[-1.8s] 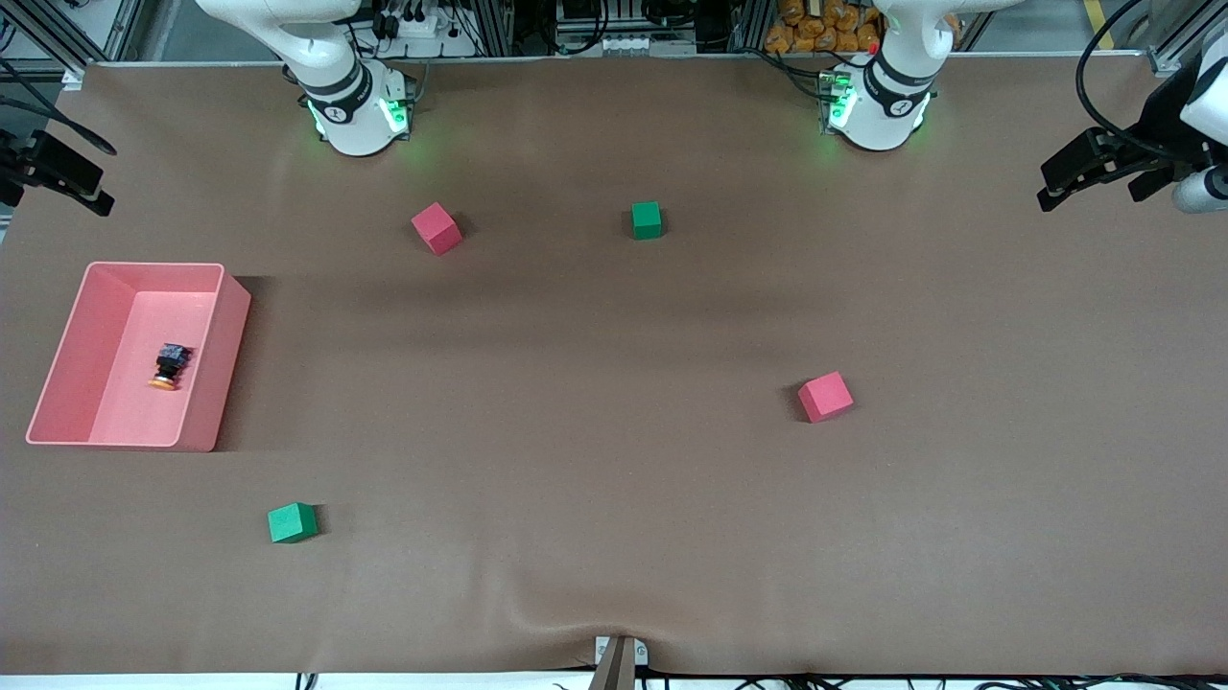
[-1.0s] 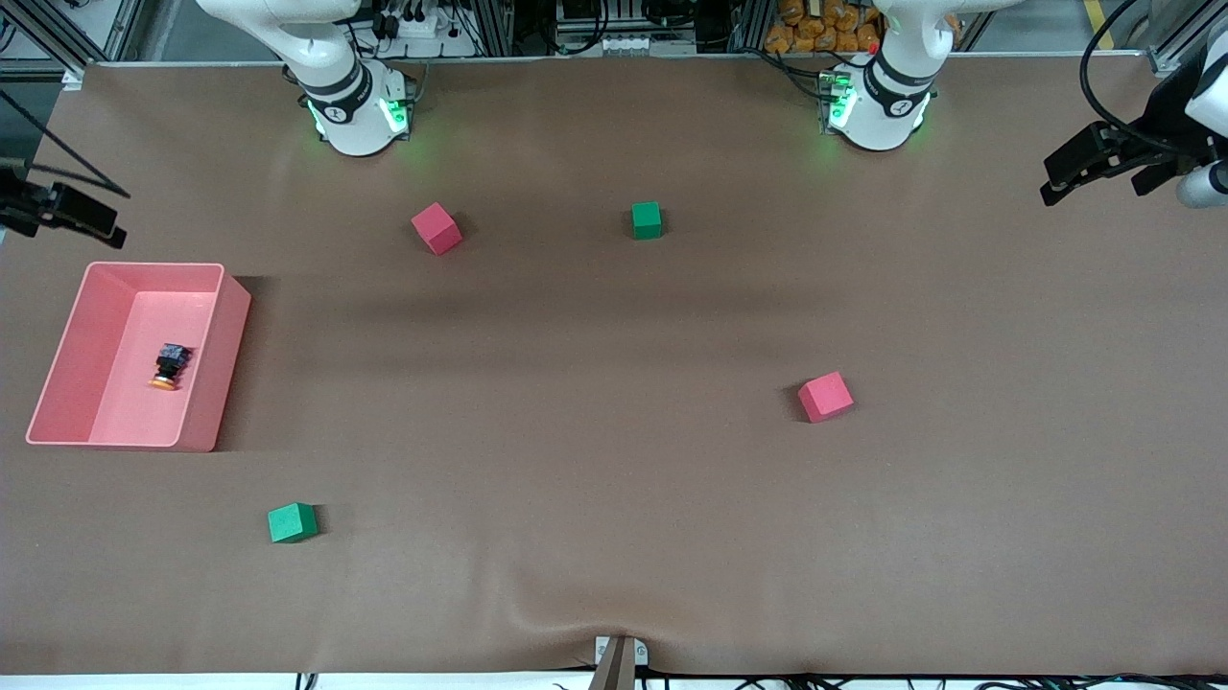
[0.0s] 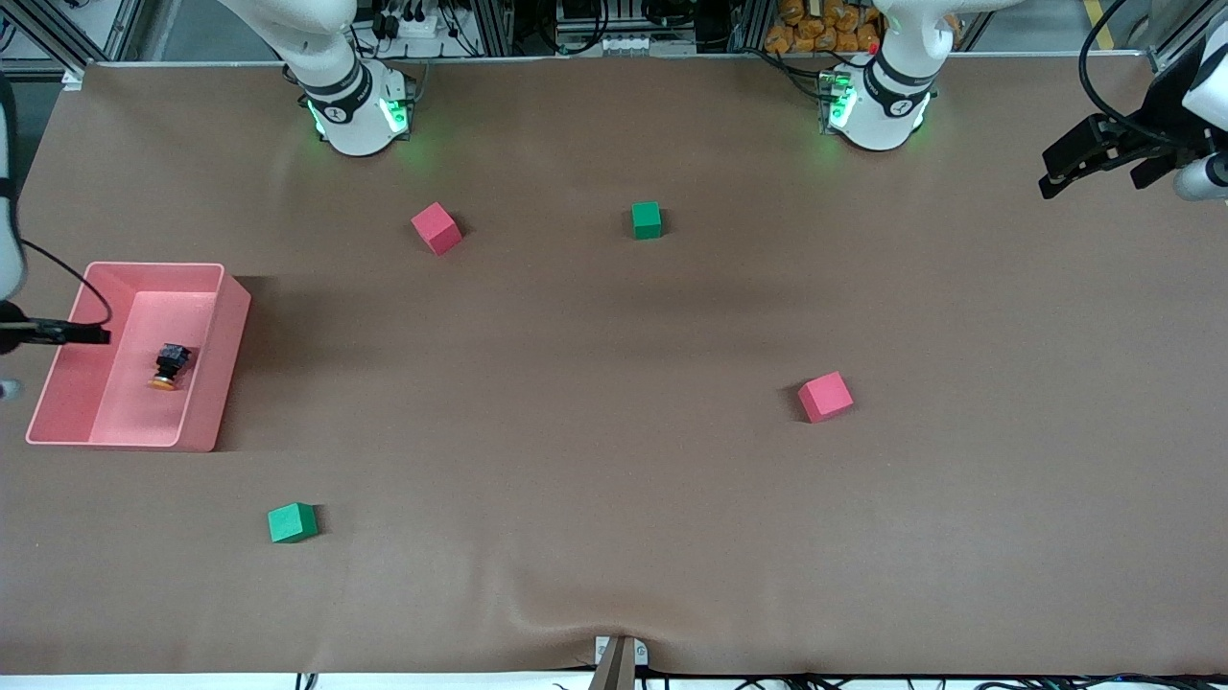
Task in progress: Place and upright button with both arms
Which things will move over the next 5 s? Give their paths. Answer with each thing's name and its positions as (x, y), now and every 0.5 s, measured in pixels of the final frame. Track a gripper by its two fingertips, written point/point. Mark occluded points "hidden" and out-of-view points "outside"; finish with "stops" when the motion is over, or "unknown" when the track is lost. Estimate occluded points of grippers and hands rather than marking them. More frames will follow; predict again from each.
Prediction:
black push button with orange cap: (171, 366) (171, 366) (171, 366) (171, 366) (162, 365) (138, 362) (144, 359) (363, 367) (536, 380) (609, 377) (614, 374)
robot's left gripper: (1047, 192)/(1132, 181) (1037, 191)/(1122, 182) (1029, 190)/(1114, 182) (1030, 190)/(1116, 182) (1037, 190)/(1123, 182) (1038, 190)/(1124, 182) (1039, 196)/(1124, 188) (1039, 206)/(1124, 198) (1043, 207)/(1128, 198) (1060, 208)/(1145, 198) (1079, 209)/(1164, 197)
robot's right gripper: (43, 333)/(102, 336) (92, 357)/(145, 357) (121, 370)/(169, 370) (141, 375)/(179, 375) (153, 376)/(169, 376) (128, 371)/(145, 370) (133, 370)/(153, 369) (357, 378)/(377, 378) (536, 392)/(554, 391) (602, 385)/(619, 384) (592, 385)/(634, 383)

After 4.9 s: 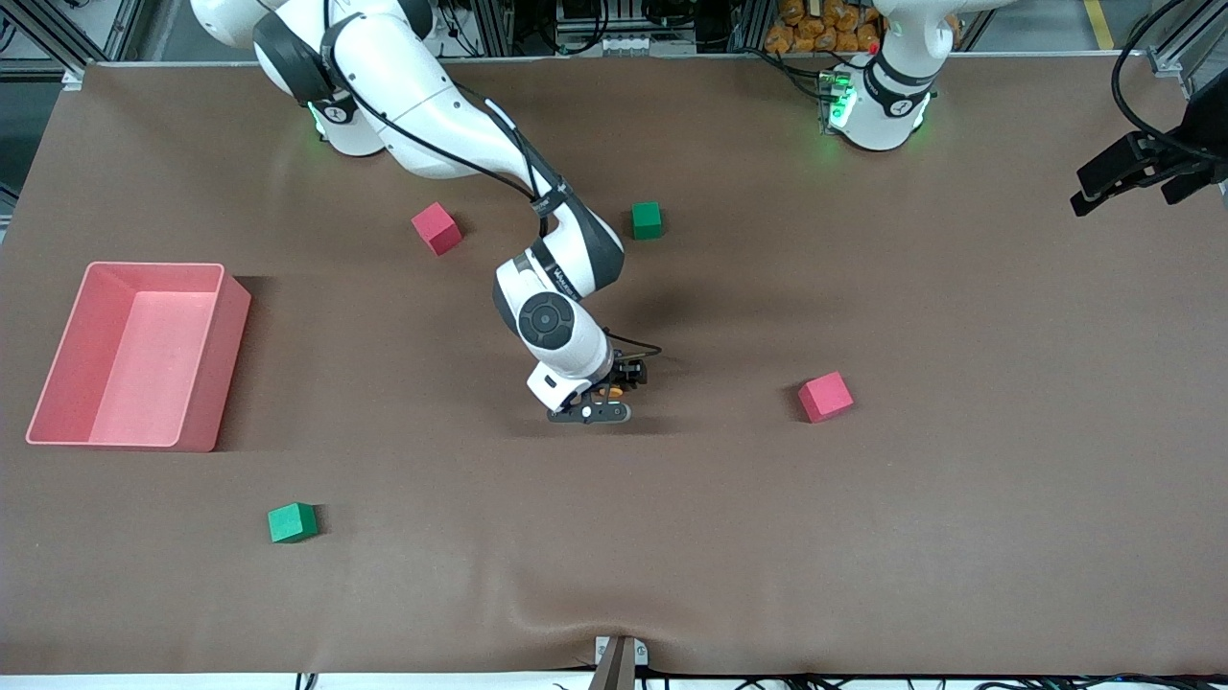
robot's left gripper: (1080, 209)/(1164, 197) (1001, 220)/(1077, 215) (794, 275)/(862, 279) (646, 298)/(706, 304) (595, 330)/(649, 337) (590, 354)/(643, 359) (588, 360)/(637, 365) (593, 365)/(637, 370) (594, 364)/(631, 368) stops
robot's right gripper: (594, 385)/(633, 383) (564, 376)/(620, 379) (344, 400)/(403, 419) (127, 365)/(197, 388) (40, 279)/(111, 299) (27, 239)/(100, 257) (22, 239)/(97, 253) (16, 240)/(93, 252) (8, 241)/(88, 253) (9, 243)/(90, 254) (18, 247)/(98, 258)

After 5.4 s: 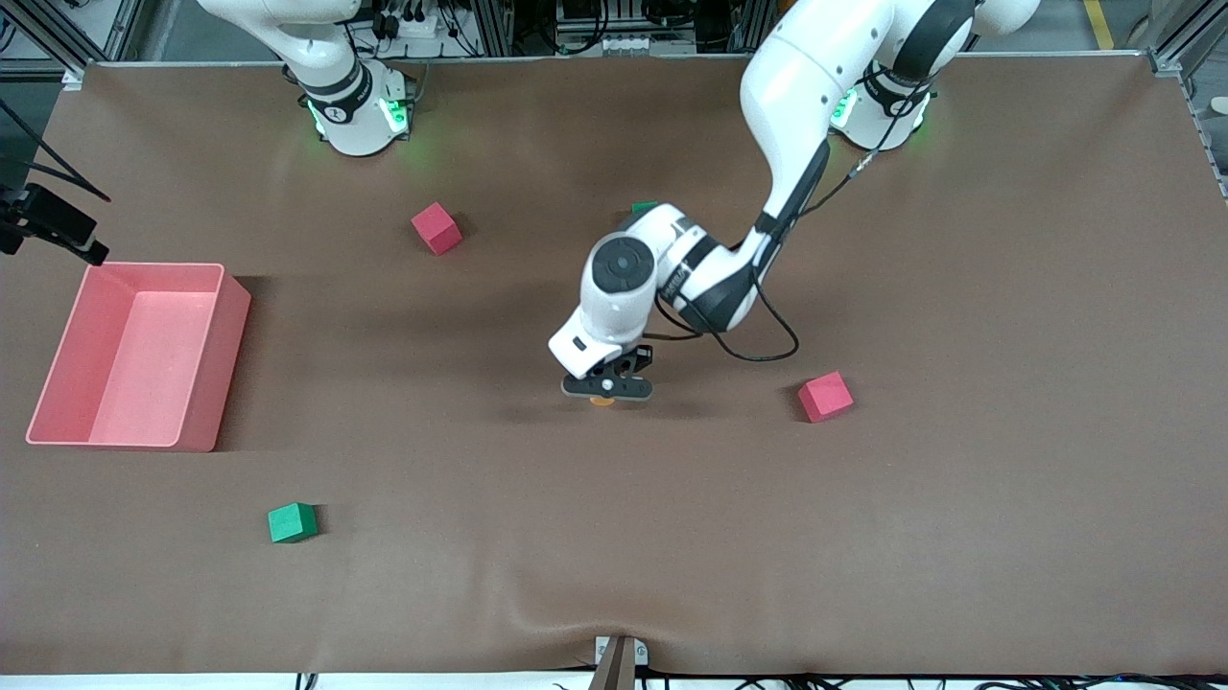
robot's left gripper: (590, 372)/(613, 373) (569, 379)/(594, 374) (562, 381)/(586, 374) (559, 391)/(583, 388) (579, 398)/(602, 395) (584, 399)/(606, 395) (584, 398)/(606, 395) (582, 395)/(606, 391) (558, 380)/(607, 372) (535, 354)/(581, 342) (526, 332)/(575, 314)

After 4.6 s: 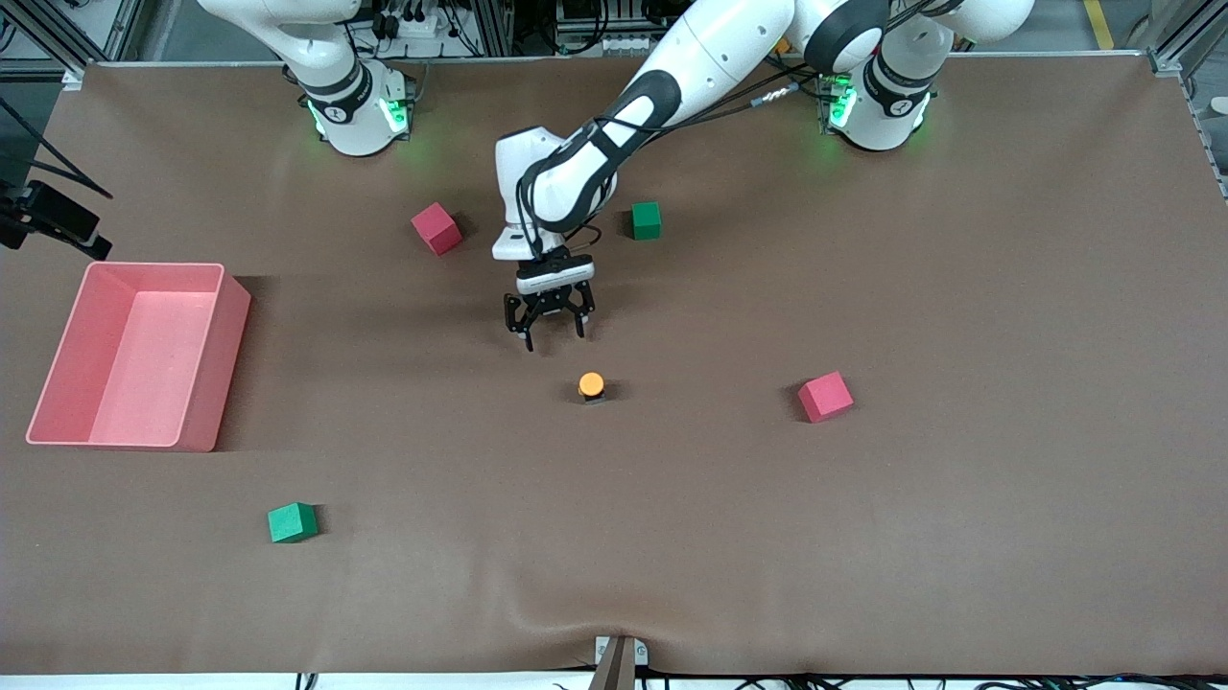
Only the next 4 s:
robot's left gripper: (532, 350)/(579, 337) (527, 331)/(577, 313) (576, 314)/(636, 290) (679, 284)/(749, 259) (884, 262)/(964, 237) (1001, 275)/(1080, 253) (1050, 240)/(1124, 218) (1042, 214)/(1118, 196) (1046, 200)/(1128, 190)

